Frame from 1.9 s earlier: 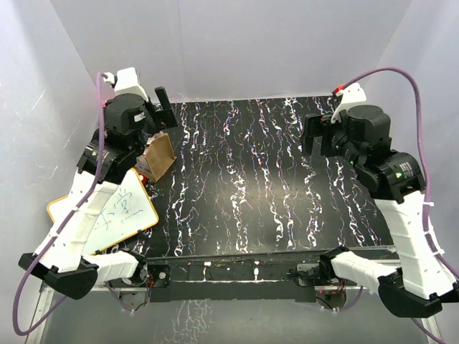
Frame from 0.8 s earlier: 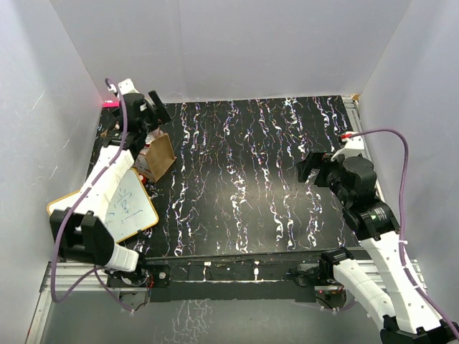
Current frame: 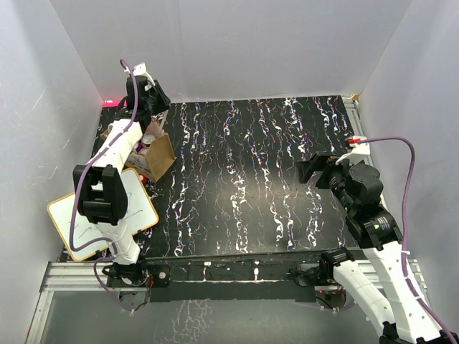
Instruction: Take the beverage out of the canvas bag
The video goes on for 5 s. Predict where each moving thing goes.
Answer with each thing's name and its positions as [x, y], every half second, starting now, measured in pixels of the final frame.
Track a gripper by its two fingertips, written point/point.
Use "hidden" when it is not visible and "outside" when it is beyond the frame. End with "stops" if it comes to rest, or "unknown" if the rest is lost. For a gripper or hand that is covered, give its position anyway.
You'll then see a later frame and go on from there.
canvas bag: [141, 152] [170, 153] [216, 168] [227, 190] [227, 195] stops
red cola can: hidden [188, 145] [227, 167] [237, 195] [237, 201] [237, 201] [237, 201] hidden hidden hidden [240, 195]
red cola can: [146, 152] [175, 151] [212, 172] [217, 195] [217, 199] stops
purple soda can: [140, 147] [165, 146] [198, 164] [208, 180] [209, 183] stops
purple soda can: hidden hidden [224, 163] [230, 181] [231, 186] [230, 187] hidden hidden hidden hidden [230, 188]
purple soda can: hidden hidden [240, 158] [246, 184] [248, 191] hidden hidden hidden hidden hidden hidden
robot's left gripper: [165, 102]/[169, 100] [202, 124]/[203, 124] [225, 170]/[226, 170] [197, 214]/[198, 214] [198, 224]/[199, 224] [197, 229]/[199, 230] [199, 232]/[203, 233] [195, 234]/[200, 234] [194, 233]/[200, 234] [190, 232]/[201, 232] [186, 228]/[201, 228]
robot's right gripper: [297, 161]/[324, 163] [297, 161]/[323, 164] [292, 166]/[316, 168] [267, 173]/[285, 173] [239, 178]/[254, 172] [226, 197]/[242, 189] [226, 200]/[247, 191] [225, 204]/[246, 195] [227, 205]/[247, 196] [229, 204]/[247, 196] [229, 189]/[248, 182]

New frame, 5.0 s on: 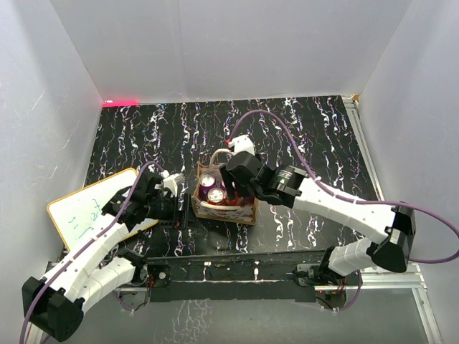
red cola can: [240, 195] [252, 176] [292, 171] [297, 166] [288, 148] [285, 143] stops
robot's left gripper: [185, 227]/[201, 227] [184, 225]/[199, 224] [184, 225]/[199, 223] [182, 222]/[197, 220] [181, 221]/[195, 218] [180, 219]/[194, 216] [180, 219]/[194, 216] [179, 219]/[194, 215] [177, 217]/[192, 213] [170, 215]/[186, 211] [169, 215]/[186, 210]
robot's right gripper: [229, 187]/[248, 180] [241, 166]/[263, 159] [292, 161]/[313, 161] [292, 156]/[311, 157] [281, 137]/[298, 138] [277, 135]/[299, 135] [277, 153]/[302, 154] [262, 182]/[285, 181] [244, 181]/[266, 175] [214, 189]/[237, 181] [210, 196]/[232, 191]

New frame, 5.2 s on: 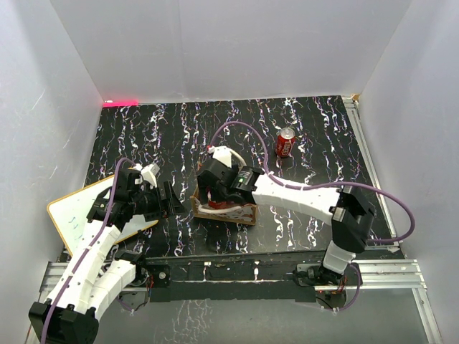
red cola can: [217, 199] hidden hidden hidden hidden hidden [216, 197] [217, 193] [219, 183] [230, 169] [248, 158]
robot's left gripper: [169, 215]/[186, 210] [169, 214]/[186, 210] [169, 215]/[185, 210] [167, 213]/[183, 209] [161, 206]/[178, 202] [160, 206]/[178, 202] [160, 206]/[178, 201] [159, 204]/[177, 200] stops
robot's right gripper: [204, 196]/[227, 192] [204, 199]/[226, 195] [207, 201]/[226, 198] [207, 201]/[226, 197] [208, 201]/[226, 198] [208, 201]/[226, 197] [205, 194]/[225, 190] [206, 190]/[225, 186] [209, 181]/[229, 176] [219, 163]/[240, 157] [253, 151]/[277, 148]

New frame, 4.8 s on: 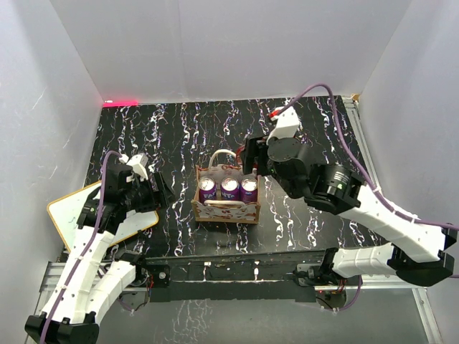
red cola can: [248, 158] hidden [313, 167] [312, 146] [307, 148] stops
robot's right gripper: [242, 152]/[265, 148] [277, 169]/[300, 167] [307, 161]/[325, 166] [305, 139]/[322, 144] [300, 143]/[317, 147] [298, 141]/[319, 145] [298, 147]/[322, 154] [281, 166]/[301, 169] [227, 173]/[243, 164] [220, 191]/[238, 178] [222, 188]/[241, 174]

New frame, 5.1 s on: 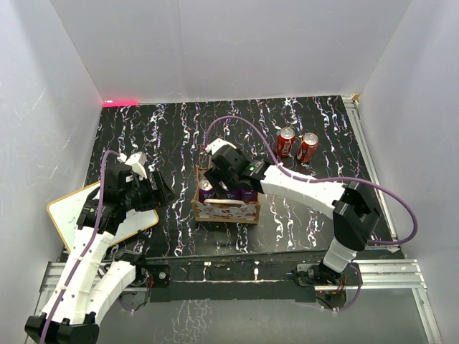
canvas bag: [227, 195] [227, 195] [227, 194] [226, 194] [228, 197] [236, 201] [254, 200] [258, 189] [260, 183] stops
purple soda can: [207, 190] [207, 190] [207, 190] [207, 190] [213, 195] [227, 201] [244, 197] [246, 191] [245, 187] [245, 184] [246, 183]
purple soda can: [230, 190] [230, 190] [229, 190] [228, 190] hidden hidden hidden hidden hidden hidden [263, 178]
purple soda can: [248, 191] [248, 191] [248, 191] [248, 191] [249, 195] [252, 201] [264, 204] [267, 197] [268, 193] stops
robot's left gripper: [157, 200]/[175, 196] [157, 200]/[175, 196] [157, 200]/[175, 196] [157, 200]/[175, 196] [157, 200]/[175, 196] [157, 200]/[175, 196] [181, 202]/[194, 197] [220, 218]/[232, 213] [236, 209]/[250, 206] [231, 204]/[246, 203] [230, 198]/[246, 198]
robot's right gripper: [221, 189]/[241, 174] [221, 193]/[240, 177] [222, 195]/[238, 180] [221, 192]/[235, 178] [223, 187]/[239, 174] [229, 182]/[247, 171] [235, 175]/[253, 166] [245, 173]/[263, 166] [253, 174]/[270, 166] [250, 176]/[274, 167] [249, 179]/[274, 171]

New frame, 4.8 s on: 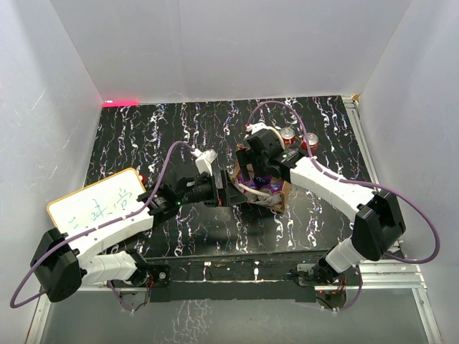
canvas bag: [261, 180] [261, 180] [261, 180] [262, 180] [262, 180] [259, 181] [237, 191] [224, 196] stops
purple soda can: [246, 183] [246, 182] [246, 182] [248, 183] [248, 185] [245, 187] [222, 198] [209, 202] [209, 202] [210, 200] [211, 199]
purple soda can: [263, 178] [263, 178] [263, 176] [263, 176] [263, 177] [260, 179] [237, 189] [225, 195] [226, 193] [229, 193] [230, 191]
purple soda can: [270, 190] [270, 190] [270, 191] [269, 191] [270, 191] [269, 191] [246, 202] [232, 210] stops
robot's left gripper: [231, 199]/[247, 199] [234, 193]/[251, 194] [241, 183]/[256, 186] [247, 194]/[254, 195] [240, 203]/[250, 203] [241, 202]/[242, 202] [218, 203]/[219, 203] [212, 211]/[213, 211] stops
robot's right gripper: [246, 174]/[271, 166] [254, 182]/[274, 173] [254, 177]/[275, 164] [254, 173]/[273, 163] [255, 177]/[274, 167] [254, 178]/[269, 169] [229, 188]/[243, 178] [218, 193]/[232, 183] [218, 194]/[229, 184] [219, 193]/[230, 183] [233, 184]/[246, 173]

